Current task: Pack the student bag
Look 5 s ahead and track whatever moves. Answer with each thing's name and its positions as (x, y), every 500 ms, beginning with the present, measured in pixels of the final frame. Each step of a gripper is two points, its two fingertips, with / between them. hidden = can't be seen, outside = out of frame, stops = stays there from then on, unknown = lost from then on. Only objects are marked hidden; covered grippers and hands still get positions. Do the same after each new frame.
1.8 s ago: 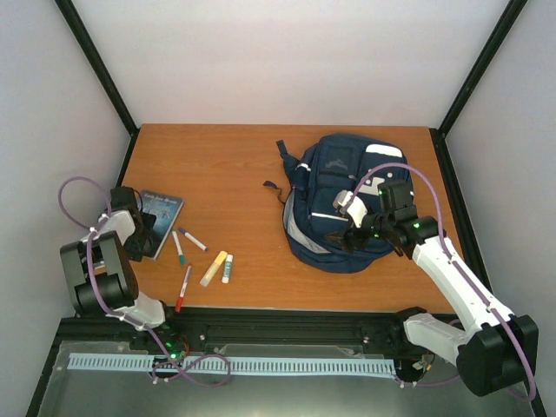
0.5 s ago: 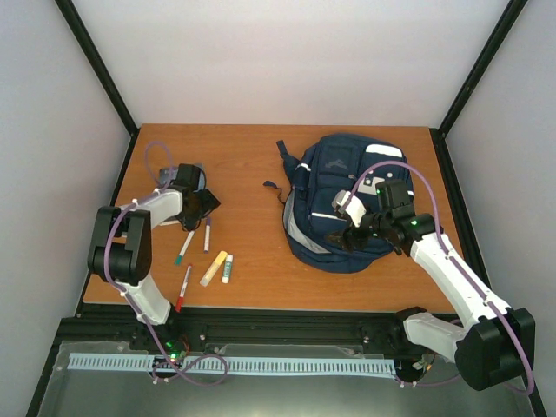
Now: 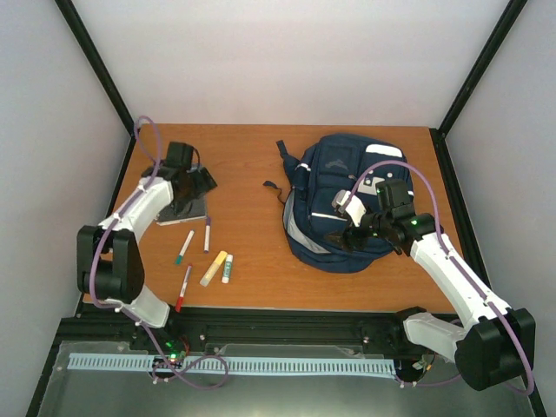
dark blue paperback book: (182, 194) (182, 194) (182, 194) (200, 197) (234, 203) (245, 207) (245, 207) (247, 206) (251, 206) stops
white marker with purple cap: (208, 235) (208, 235) (208, 235) (213, 238) (221, 245) stops
robot's left gripper: (183, 203)/(209, 185) (149, 166)/(172, 148) (149, 187)/(173, 171) (174, 186)/(194, 173) (216, 202)/(237, 191) (207, 210)/(229, 197) (216, 213)/(235, 198) (225, 208)/(240, 193) (232, 213)/(242, 197) (236, 208)/(245, 194) (245, 208)/(251, 198)
robot's right gripper: (326, 237)/(338, 216) (325, 237)/(338, 215) (324, 237)/(337, 215) (323, 238)/(335, 218) (321, 231)/(332, 217) (282, 205)/(290, 197) (263, 202)/(271, 198) stops

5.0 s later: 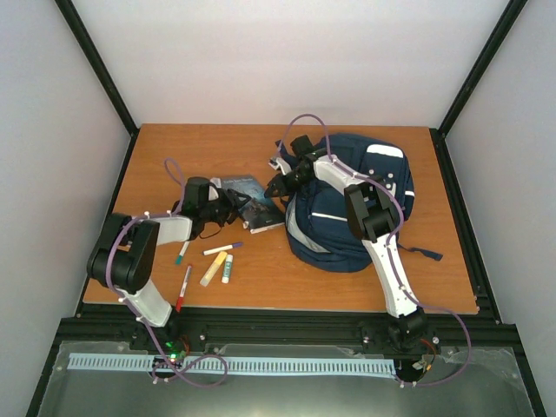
dark blue paperback book: (251, 204) (247, 206) (255, 221) (265, 241) (276, 260) (286, 258) (295, 249) (301, 245) (285, 263) (277, 264) (269, 260)
robot's left gripper: (245, 207)/(251, 198) (240, 208)/(243, 204) (245, 199)/(249, 197) (275, 245)/(279, 248) (268, 260)/(270, 266) (270, 252)/(274, 264) (271, 244)/(275, 255) (273, 245)/(275, 251) (261, 260)/(265, 264) (258, 263)/(263, 266) (242, 257)/(248, 259)
robot's right gripper: (264, 198)/(267, 198) (262, 203)/(266, 202) (307, 158)/(317, 147) (323, 216)/(326, 191) (306, 254)/(301, 237) (308, 241)/(306, 237) (320, 230)/(318, 225) (324, 226)/(323, 222) (338, 210)/(340, 199) (344, 241)/(351, 228) (345, 242)/(352, 229)

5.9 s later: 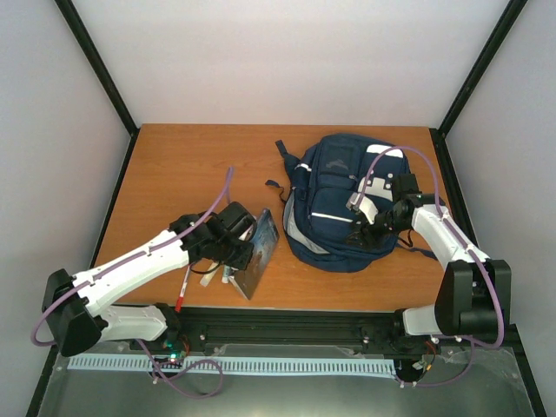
dark blue paperback book: (255, 254) (254, 254) (253, 250) (268, 240) (286, 248) (312, 245) (326, 234) (339, 223) (339, 222) (335, 223) (335, 224)
robot's left gripper: (241, 257)/(249, 259) (243, 265)/(249, 267) (239, 258)/(246, 260) (251, 254)/(256, 256) (267, 260)/(272, 262) (302, 259)/(306, 259) (320, 235)/(323, 234) (335, 220)/(338, 218) (322, 219)/(330, 214) (301, 212)/(315, 207) (329, 245)/(331, 245)
robot's right gripper: (343, 241)/(350, 228) (343, 243)/(350, 230) (343, 260)/(348, 242) (345, 249)/(346, 246) (350, 201)/(351, 200) (353, 186)/(354, 185) (358, 184)/(359, 183) (359, 189)/(359, 188) (357, 200)/(358, 199) (355, 195)/(356, 194) (352, 197)/(353, 196)

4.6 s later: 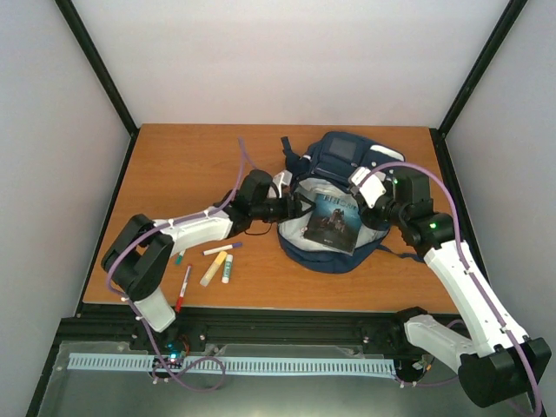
dark blue paperback book: (334, 223) (335, 224) (337, 222) (344, 206) (346, 191) hidden hidden hidden hidden hidden hidden
robot's left gripper: (302, 211)/(316, 207) (327, 248)/(328, 249) (325, 246)/(325, 246) (331, 229)/(331, 229) (341, 215)/(341, 215) (334, 219)/(335, 219) (303, 228)/(307, 228) (256, 221)/(268, 217) (275, 214)/(284, 211) (283, 221)/(283, 221) (300, 253)/(301, 253)
robot's right gripper: (355, 195)/(356, 194) (351, 196)/(352, 195) (348, 199)/(349, 198) (346, 203)/(347, 202) (346, 204)/(347, 203) (346, 205)/(347, 204) (345, 212)/(346, 211) (341, 242)/(344, 235) (349, 234)/(361, 217) (364, 226)/(380, 214) (364, 220)/(379, 209)

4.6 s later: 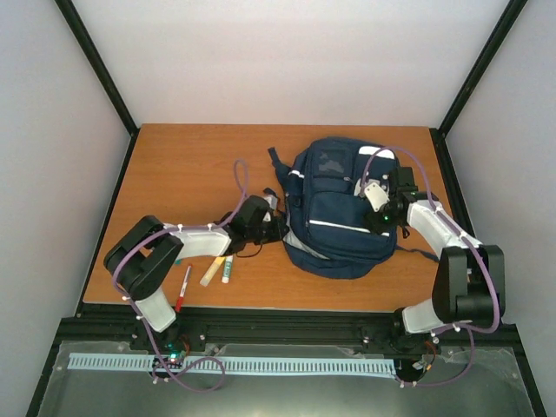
robot's left gripper: (288, 230)/(289, 230) (293, 254)/(298, 255) (256, 223)/(271, 222) (267, 213)/(279, 209) (276, 192)/(285, 188) (276, 194)/(276, 194) (281, 201)/(281, 200) (285, 198)/(285, 198) stops
robot's right gripper: (364, 225)/(379, 214) (363, 220)/(378, 210) (358, 207)/(373, 197) (323, 224)/(332, 213) (319, 228)/(328, 218) (320, 228)/(329, 218) (314, 227)/(321, 215) (299, 236)/(304, 223) (295, 229)/(302, 216) (294, 224)/(297, 220) (311, 230)/(311, 229)

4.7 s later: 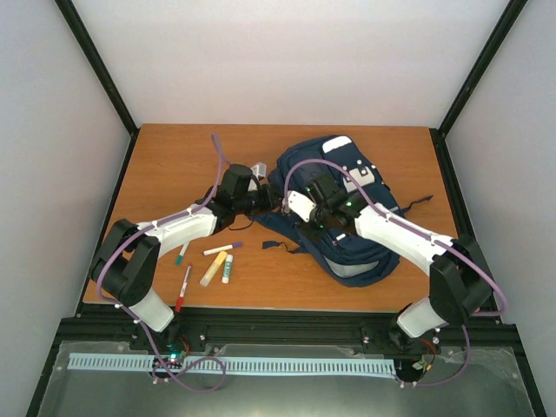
robot's right gripper: (299, 224)/(300, 224) (308, 231)/(310, 228) (296, 227)/(299, 220) (297, 221)/(298, 220) (304, 229)/(305, 228) (313, 241)/(316, 235) (305, 240)/(309, 231) (291, 226)/(295, 219) (293, 222)/(294, 221) (304, 232)/(304, 232) (309, 244)/(313, 236)

